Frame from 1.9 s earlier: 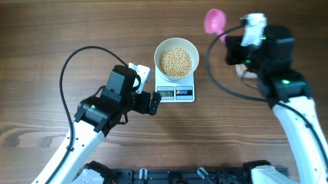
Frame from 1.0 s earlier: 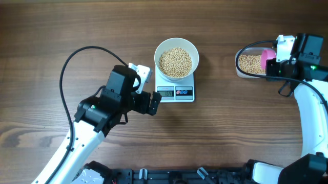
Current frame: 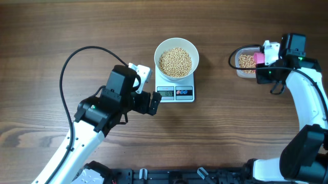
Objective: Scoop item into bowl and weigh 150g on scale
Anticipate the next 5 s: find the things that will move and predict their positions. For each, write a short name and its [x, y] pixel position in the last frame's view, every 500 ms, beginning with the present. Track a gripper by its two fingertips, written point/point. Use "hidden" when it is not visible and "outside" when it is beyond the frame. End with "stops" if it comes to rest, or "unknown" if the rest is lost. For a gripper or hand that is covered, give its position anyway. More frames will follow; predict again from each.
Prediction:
pink plastic scoop: [260, 61] [257, 63] [253, 66] [258, 65] [265, 64] [267, 62] [265, 59] [250, 55] [207, 53] [183, 48] [185, 44]
robot's right gripper: [262, 74]/[262, 74] [253, 75]/[253, 75] [255, 75]/[255, 75] [258, 76]/[258, 76] [271, 75]/[271, 75] [280, 77]/[280, 77] [277, 74]/[277, 74] [260, 67]/[260, 67] [213, 67]/[213, 67] [201, 53]/[201, 53] [198, 55]/[198, 55]

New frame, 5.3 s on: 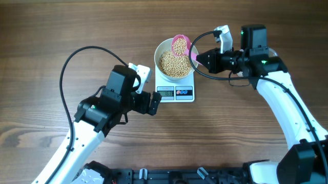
pink plastic scoop: [184, 48] [183, 43] [214, 33] [239, 26] [239, 28] [243, 31] [260, 43] [277, 55] [269, 54] [265, 54] [244, 52]
robot's right gripper: [198, 58]/[198, 58] [199, 52]/[199, 52] [245, 40]/[245, 40] [253, 39]/[253, 39] [253, 39]/[253, 39] [252, 46]/[252, 46] [279, 62]/[279, 62] [286, 65]/[286, 65] [276, 63]/[276, 63] [271, 60]/[271, 60] [259, 49]/[260, 49]

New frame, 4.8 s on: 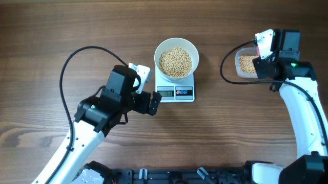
pink plastic scoop: [260, 54] [219, 48] [178, 41] [178, 45] [181, 52] [177, 61] [172, 70] [175, 63] [180, 56] [178, 58] [179, 59]
robot's right gripper: [266, 60]/[267, 59] [242, 21]/[243, 21] [187, 44]/[187, 44] [191, 52]/[191, 52] [191, 60]/[192, 59] [185, 71]/[185, 71] [182, 81]/[182, 81] [190, 71]/[190, 71] [195, 64]/[195, 64] [193, 63]/[193, 63] [187, 69]/[187, 69]

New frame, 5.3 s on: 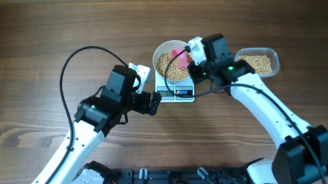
pink plastic scoop: [181, 58] [179, 55] [188, 47] [218, 32] [250, 17] [258, 19] [258, 38] [263, 51] [264, 56] [263, 55] [260, 50]
robot's right gripper: [190, 66]/[191, 66] [191, 64]/[192, 64] [201, 57]/[201, 57] [235, 43]/[235, 43] [266, 33]/[266, 33] [270, 34]/[270, 34] [269, 51]/[269, 51] [277, 66]/[277, 66] [271, 66]/[271, 66] [267, 64]/[268, 64] [270, 62]/[270, 62]

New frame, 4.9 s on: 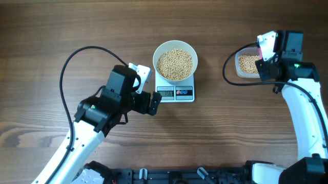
pink plastic scoop: [262, 55] [250, 29] [187, 30] [183, 38] [180, 47] [174, 54] [173, 58] [173, 59] [176, 61] [179, 57] [197, 36]
robot's right gripper: [270, 62]/[271, 62] [256, 41]/[256, 41] [201, 42]/[202, 42] [193, 54]/[193, 54] [193, 56]/[193, 56] [184, 61]/[184, 61] [187, 68]/[187, 67] [187, 73]/[187, 72] [185, 75]/[185, 75] [192, 67]/[192, 67] [213, 48]/[213, 48]

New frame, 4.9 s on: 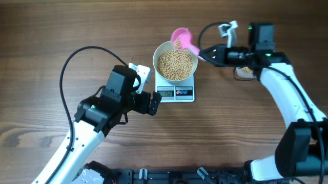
pink plastic scoop: [185, 41] [244, 15] [263, 31] [270, 45] [269, 52] [268, 54] [262, 55] [237, 43] [204, 16] [187, 40] [182, 50]
robot's right gripper: [201, 53]/[201, 53] [257, 36]/[257, 36] [282, 51]/[282, 51] [279, 61]/[279, 61] [278, 70]/[278, 70] [276, 68]/[276, 68] [272, 65]/[272, 65] [246, 49]/[246, 49] [207, 36]/[208, 36] [195, 55]/[195, 55] [196, 58]/[196, 58]

